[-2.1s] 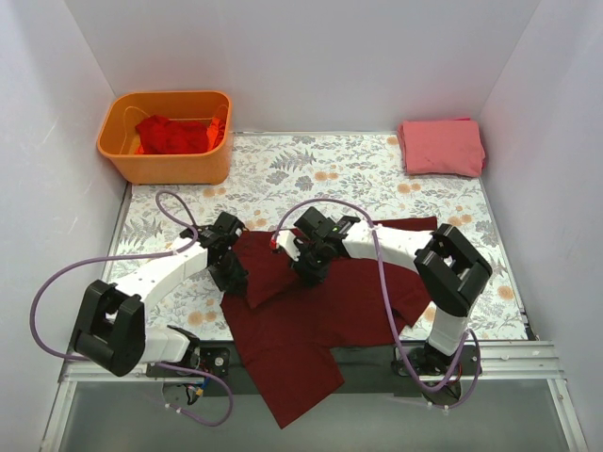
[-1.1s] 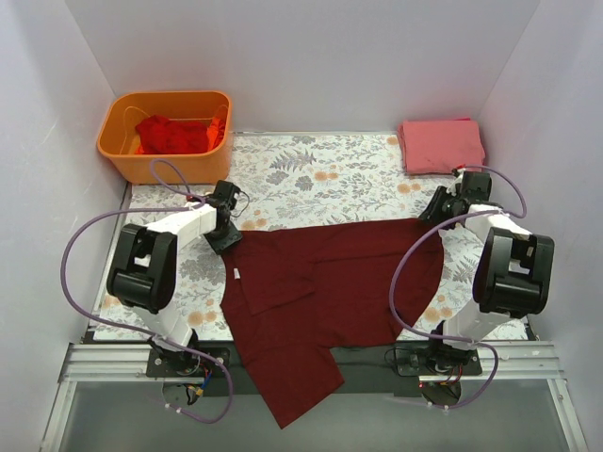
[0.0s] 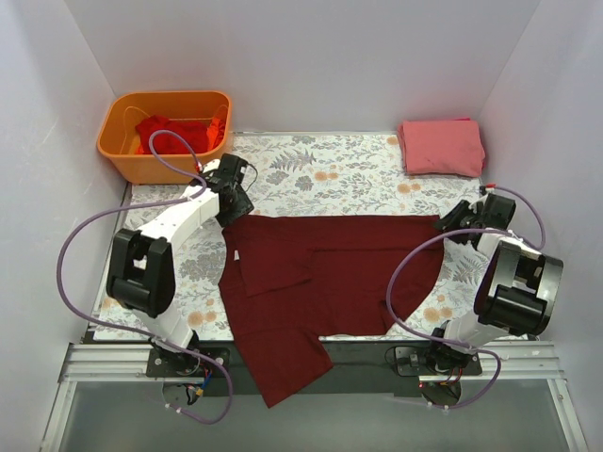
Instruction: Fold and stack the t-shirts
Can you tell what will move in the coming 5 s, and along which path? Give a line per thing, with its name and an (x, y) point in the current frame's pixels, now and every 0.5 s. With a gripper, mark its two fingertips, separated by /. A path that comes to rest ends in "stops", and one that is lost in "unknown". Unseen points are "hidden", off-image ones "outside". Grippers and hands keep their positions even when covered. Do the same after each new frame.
dark red t-shirt: (318, 287) (318, 287) (319, 277) (321, 257) (322, 241) (322, 241) (323, 241) (327, 243) (334, 245) stops
robot's left gripper: (230, 221)/(244, 213) (231, 233)/(246, 225) (248, 231)/(260, 226) (252, 203)/(263, 199) (249, 194)/(270, 188) (241, 216)/(266, 208) (219, 247)/(243, 239) (212, 246)/(236, 238) (216, 256)/(240, 248) (231, 276)/(254, 267) (232, 281)/(248, 274)
robot's right gripper: (434, 225)/(438, 228) (446, 232)/(450, 235) (410, 226)/(413, 227) (409, 202)/(413, 204) (414, 203)/(424, 208) (405, 253)/(408, 254) (401, 265)/(401, 265) (438, 275)/(438, 275) (452, 280)/(459, 285) (439, 263)/(453, 271) (433, 263)/(448, 271)

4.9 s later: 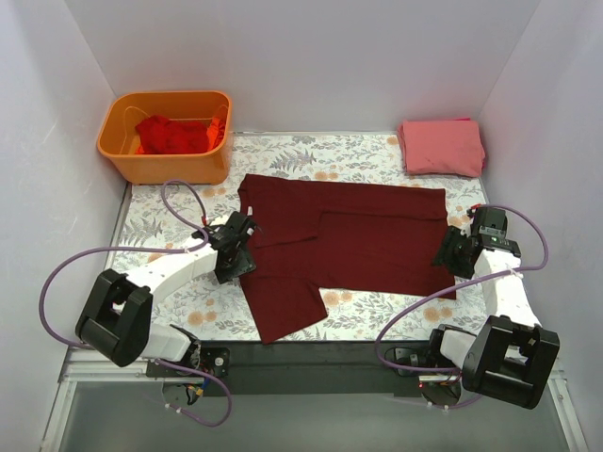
dark red t-shirt: (335, 246) (335, 246) (335, 246) (335, 246) (335, 246) (335, 245) (333, 243) (333, 231) (333, 223) stops
robot's left gripper: (231, 278)/(247, 272) (236, 280)/(244, 277) (239, 278)/(241, 278) (239, 278)/(241, 278) (239, 278)/(241, 278) (239, 278)/(241, 278) (238, 275)/(241, 274) (236, 241)/(238, 240) (237, 226)/(239, 225) (238, 215)/(240, 214) (238, 217)/(240, 216)
robot's right gripper: (433, 263)/(448, 270) (433, 263)/(448, 270) (442, 271)/(459, 280) (449, 287)/(463, 297) (448, 291)/(458, 298) (452, 294)/(452, 294) (455, 266)/(455, 266) (458, 248)/(458, 248) (454, 237)/(454, 237) stops

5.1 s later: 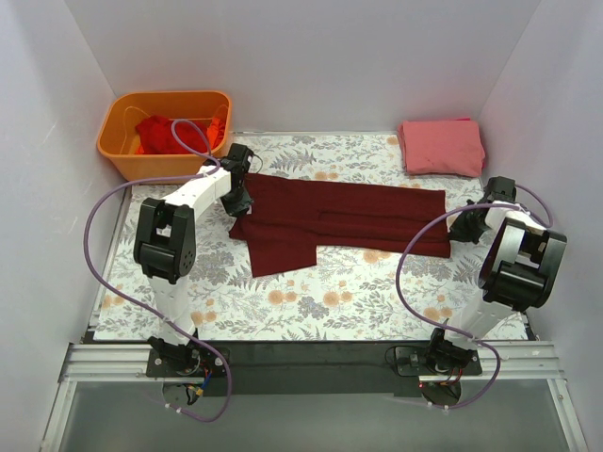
robot's left gripper: (238, 217)/(240, 216) (238, 213)/(240, 212) (240, 203)/(241, 202) (239, 209)/(241, 209) (237, 213)/(238, 212) (227, 215)/(241, 209) (235, 207)/(259, 197) (254, 245)/(271, 241) (264, 250)/(267, 250) (265, 247)/(267, 246) (275, 194)/(277, 194)
robot's right gripper: (450, 237)/(450, 237) (448, 235)/(448, 235) (450, 237)/(450, 237) (450, 236)/(450, 236) (448, 231)/(448, 231) (442, 227)/(449, 232) (434, 207)/(449, 216) (370, 241)/(390, 243) (365, 248)/(385, 249) stops

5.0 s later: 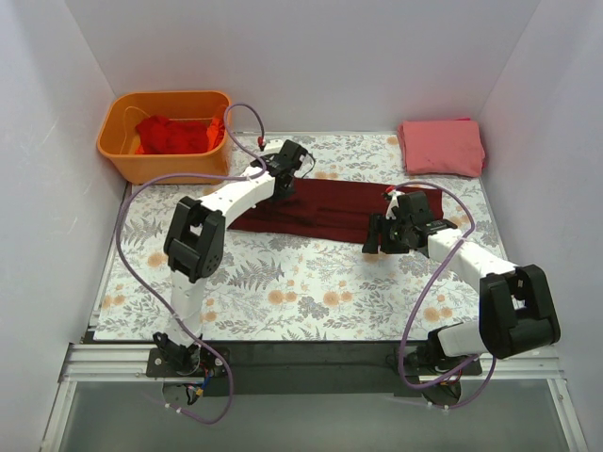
dark red t-shirt: (336, 210) (336, 210) (336, 210) (336, 210) (336, 210) (336, 210) (336, 212) (329, 234) stops
robot's left gripper: (275, 196)/(277, 196) (278, 177)/(280, 177) (277, 170)/(279, 169) (262, 172)/(285, 166) (219, 223)/(239, 207) (226, 230)/(241, 215) (231, 237)/(232, 235) (216, 278)/(221, 270) (214, 248)/(230, 230) (241, 223)/(255, 209) (244, 219)/(259, 207)
robot's right gripper: (363, 250)/(381, 249) (363, 243)/(374, 241) (362, 234)/(372, 233) (382, 227)/(393, 227) (410, 235)/(419, 239) (415, 232)/(422, 238) (427, 241)/(431, 247) (431, 255)/(435, 262) (367, 215)/(376, 215) (313, 209)/(319, 209) (299, 210)/(305, 211)

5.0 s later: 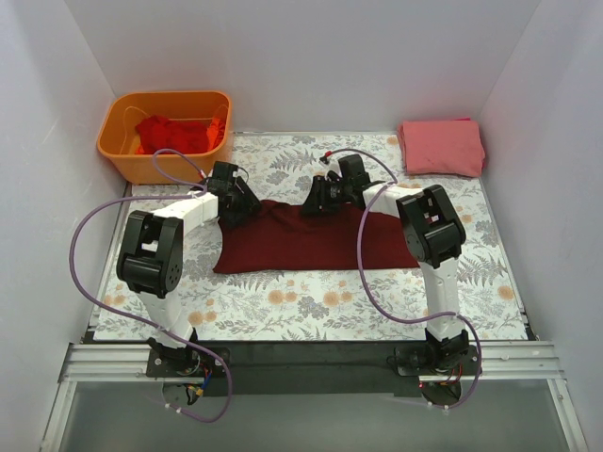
robot's left gripper: (244, 220)/(259, 207) (246, 216)/(261, 204) (246, 220)/(262, 208) (251, 214)/(262, 207) (255, 210)/(264, 204) (257, 211)/(259, 209) (254, 201)/(256, 200) (252, 208)/(254, 207) (249, 211)/(252, 210) (245, 213)/(247, 212) (239, 224)/(240, 223)
robot's right gripper: (300, 211)/(306, 212) (298, 211)/(302, 212) (299, 213)/(299, 213) (299, 212)/(299, 212) (297, 210)/(297, 210) (298, 209)/(298, 209) (303, 198)/(303, 198) (306, 202)/(306, 202) (305, 204)/(305, 204) (302, 216)/(302, 216) (298, 226)/(298, 226)

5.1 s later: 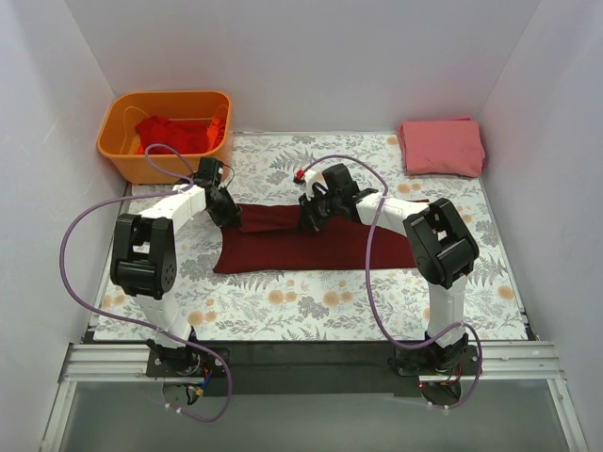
dark red t-shirt: (329, 237) (329, 237) (329, 237) (328, 236) (328, 237) (335, 246) (347, 257) (352, 247) (357, 238) (359, 232) (359, 232)
robot's left gripper: (238, 225)/(240, 224) (229, 229)/(240, 222) (244, 228)/(252, 224) (235, 232)/(251, 224) (234, 264)/(252, 255) (247, 229)/(265, 225) (242, 185)/(268, 179) (223, 201)/(250, 191) (225, 227)/(251, 217) (230, 236)/(256, 225) (236, 257)/(260, 245)
robot's right gripper: (298, 227)/(298, 227) (302, 233)/(305, 230) (296, 225)/(298, 224) (321, 224)/(324, 223) (362, 254)/(371, 251) (345, 309)/(354, 304) (304, 246)/(309, 242) (281, 223)/(285, 222) (306, 186)/(310, 186) (333, 192)/(339, 191) (343, 278)/(348, 276)

